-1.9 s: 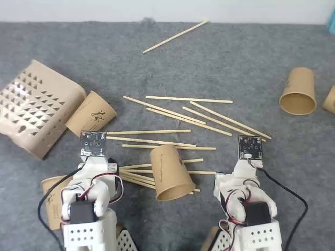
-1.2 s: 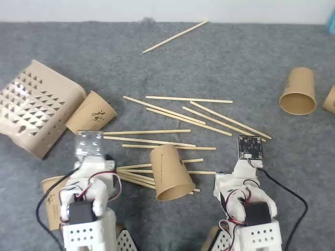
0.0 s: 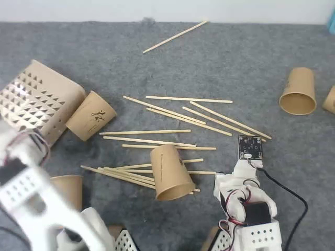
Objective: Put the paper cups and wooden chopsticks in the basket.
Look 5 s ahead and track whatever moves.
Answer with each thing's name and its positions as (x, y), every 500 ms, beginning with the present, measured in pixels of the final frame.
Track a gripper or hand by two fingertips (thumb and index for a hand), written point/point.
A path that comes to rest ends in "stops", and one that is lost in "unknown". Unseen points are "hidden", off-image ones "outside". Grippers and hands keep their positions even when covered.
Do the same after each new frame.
beige perforated basket: (36, 108) (29, 99) (29, 84) (25, 81) (15, 95) (9, 108) (12, 111) (16, 114) (18, 117) stops
left gripper: (10, 139)/(26, 131) (3, 124)/(14, 120) (16, 109)/(27, 101) (19, 98)/(31, 89) (9, 95)/(19, 88) (1, 92)/(9, 87) outside outside outside outside (52, 159)/(67, 154)

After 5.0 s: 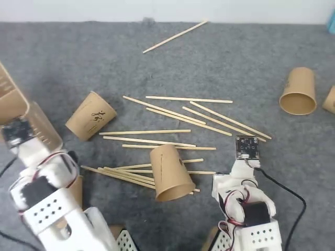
left gripper: (52, 159)/(67, 154) (63, 157)/(77, 150) (69, 157)/(84, 151) (68, 156)/(83, 150) (70, 155)/(84, 149) stops
right gripper: (236, 175)/(229, 175) (248, 156)/(237, 154) (253, 138)/(240, 137) (249, 120)/(236, 113) (246, 108)/(233, 99) (242, 107)/(230, 98) (239, 106)/(228, 97) (237, 107)/(227, 98) (237, 110)/(227, 105) (229, 109)/(220, 108) (223, 108)/(216, 111)

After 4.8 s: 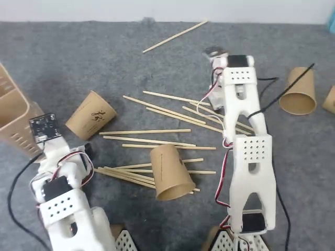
brown paper cup: (91, 116) (91, 116) (91, 116) (91, 116) (91, 116) (91, 116) (92, 116) (93, 114) (96, 109) (94, 107) (85, 116)
wooden chopstick: (185, 99) (192, 91) (199, 81) (204, 64) (215, 60) (235, 82) (242, 103) (238, 112) (236, 108) (235, 117) (232, 124)
left gripper: (72, 155)/(86, 148) (72, 155)/(87, 148) (73, 155)/(87, 149) (73, 155)/(87, 149) (72, 155)/(87, 148) (72, 149)/(87, 141) (79, 130)/(94, 122) (92, 109)/(110, 101) (101, 97)/(120, 89) (110, 79)/(131, 70) (128, 59)/(150, 50)
right gripper: (224, 108)/(216, 110) (222, 108)/(216, 111) (221, 106)/(216, 109) (223, 92)/(218, 95) (233, 88)/(227, 91) (248, 103)/(243, 105) (254, 123)/(248, 125) (253, 135)/(247, 138) (254, 133)/(248, 136) (249, 146)/(244, 149) (244, 159)/(238, 161)

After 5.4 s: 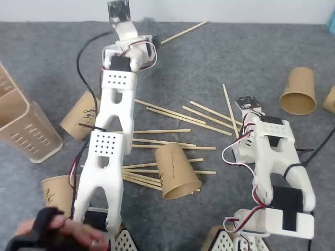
left gripper: (137, 52)/(158, 39) (137, 45)/(152, 33) (135, 55)/(143, 53) (121, 63)/(129, 62) (93, 74)/(100, 72) (98, 96)/(105, 94) (126, 125)/(134, 125) (147, 122)/(154, 122) (130, 105)/(137, 102) (122, 100)/(129, 96) (122, 99)/(130, 98)
right gripper: (245, 159)/(240, 161) (245, 159)/(240, 161) (245, 160)/(240, 162) (247, 158)/(241, 160) (247, 160)/(242, 161) (248, 160)/(242, 162) (248, 161)/(241, 163) (254, 164)/(247, 165) stops
human hand: (106, 247)/(102, 236) (92, 232)/(95, 224) outside outside outside outside outside outside outside outside outside

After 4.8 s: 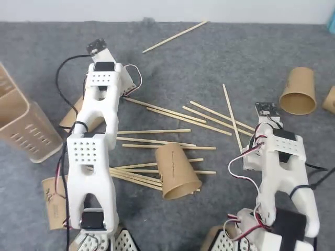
wooden chopstick: (165, 110) (169, 111) (172, 112) (172, 112) (169, 101) (150, 69) (131, 49) (138, 50) (153, 85) (147, 71) (148, 66)
left gripper: (119, 99)/(127, 96) (127, 98)/(134, 101) (130, 97)/(136, 104) (130, 99)/(134, 106) (132, 98)/(135, 104) (128, 90)/(131, 93) (126, 83)/(131, 84) (131, 85)/(137, 86) (139, 110)/(144, 112) (133, 99)/(138, 101) (130, 93)/(135, 95)

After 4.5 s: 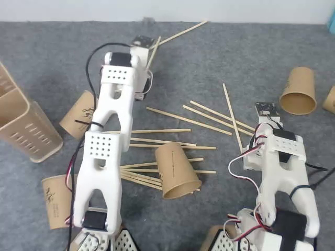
wooden chopstick: (147, 71) (148, 66) (149, 60) (150, 55) (150, 72) (143, 64) (141, 63) (143, 70) (141, 67) (137, 67) (132, 67)
wooden chopstick: (175, 37) (178, 40) (182, 43) (186, 45) stops
left gripper: (133, 99)/(138, 101) (130, 93)/(135, 95) (127, 87)/(131, 90) (124, 81)/(128, 84) (119, 85)/(122, 89) (115, 80)/(118, 85) (114, 81)/(117, 85) (114, 84)/(117, 88) (111, 84)/(114, 88) (105, 82)/(108, 87) (98, 81)/(101, 85)

